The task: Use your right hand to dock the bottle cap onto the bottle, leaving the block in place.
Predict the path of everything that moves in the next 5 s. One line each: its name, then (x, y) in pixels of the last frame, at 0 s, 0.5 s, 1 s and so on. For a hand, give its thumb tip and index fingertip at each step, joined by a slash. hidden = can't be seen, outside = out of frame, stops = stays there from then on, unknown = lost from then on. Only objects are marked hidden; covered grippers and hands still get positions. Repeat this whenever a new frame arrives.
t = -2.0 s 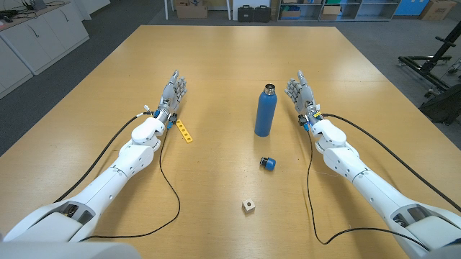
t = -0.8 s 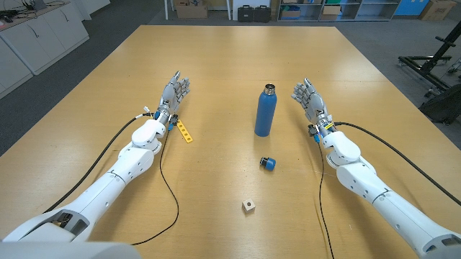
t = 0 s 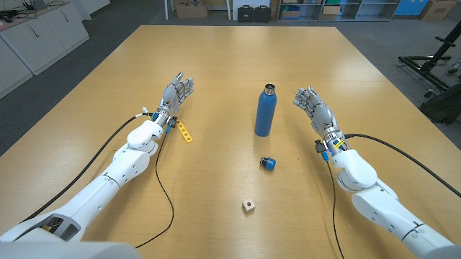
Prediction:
left robot hand: (181, 73)/(191, 79) (179, 73)/(190, 80) (177, 72)/(189, 78) (176, 71)/(188, 78) (177, 72)/(189, 79) (179, 73)/(191, 78) (183, 72)/(194, 78) (185, 72)/(198, 78) stops
right robot hand: (309, 88)/(300, 89) (303, 94)/(297, 94) (294, 103)/(292, 99) (284, 116)/(289, 106) (278, 129)/(286, 114) (273, 141)/(282, 121) (267, 152)/(276, 132) (263, 161)/(273, 140) (266, 166)/(274, 145) (266, 169)/(274, 148) (264, 167)/(273, 148)

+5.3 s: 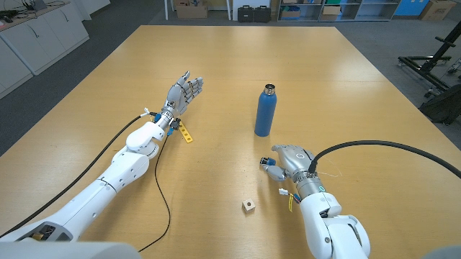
blue bottle cap: (268, 163) (268, 163) (268, 163) (268, 163) (268, 163) (268, 163) (268, 161) (268, 157) (272, 151) (281, 140) (288, 124)
right robot hand: (263, 166)/(272, 149) (264, 166)/(274, 150) (265, 168)/(275, 151) (267, 169)/(275, 152) (267, 170)/(274, 154) (268, 171)/(273, 156) (268, 169)/(273, 154) (268, 165)/(273, 151) (273, 159)/(277, 144) (281, 148)/(287, 132) (288, 132)/(294, 117)

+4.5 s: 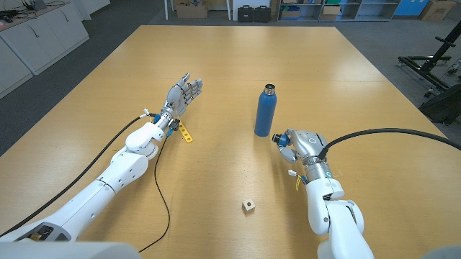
blue bottle cap: (281, 140) (288, 124) (294, 108) (299, 90) (300, 74) (294, 65) (287, 63) (283, 63) (279, 65) (277, 66) hidden
left robot hand: (188, 73)/(200, 80) (187, 72)/(199, 79) (188, 71)/(200, 78) (195, 67)/(205, 75) (197, 64)/(207, 72) (197, 62)/(207, 70) (197, 62)/(208, 69) stops
right robot hand: (281, 148)/(287, 132) (288, 132)/(294, 117) (294, 116)/(301, 101) (300, 98)/(306, 83) (301, 83)/(307, 66) (297, 74)/(300, 57) (292, 71)/(292, 54) (289, 70)/(285, 54) (287, 70)/(279, 56) (285, 71)/(274, 59) (281, 73)/(269, 63)

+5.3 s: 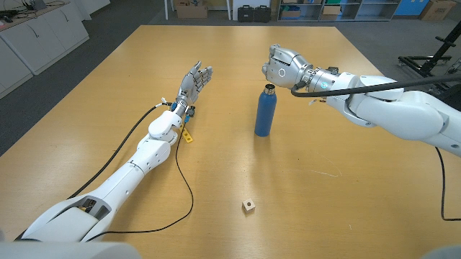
right robot hand: (279, 75)/(267, 66) (276, 78)/(262, 71) (277, 80)/(264, 73) (278, 81)/(265, 74) (278, 81)/(265, 74) (277, 81)/(264, 75) (277, 82)/(264, 75) (277, 82)/(264, 76) stops

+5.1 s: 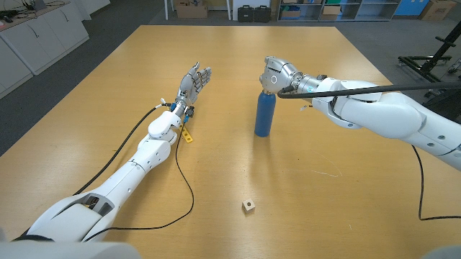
right robot hand: (275, 85)/(262, 79) (275, 84)/(261, 79) (275, 84)/(261, 78) (276, 85)/(261, 79) (278, 86)/(259, 79) (282, 86)/(259, 74) (287, 86)/(265, 68) (292, 86)/(271, 61) (297, 84)/(284, 56) (303, 80)/(306, 55) (308, 80)/(318, 64)

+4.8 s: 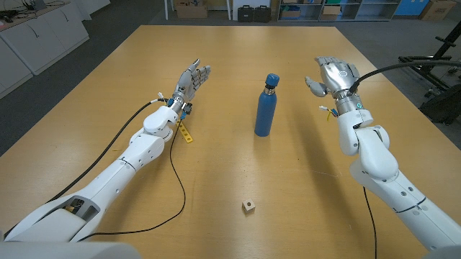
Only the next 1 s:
right robot hand: (306, 78)/(316, 59) (312, 83)/(321, 71) (313, 81)/(315, 77)

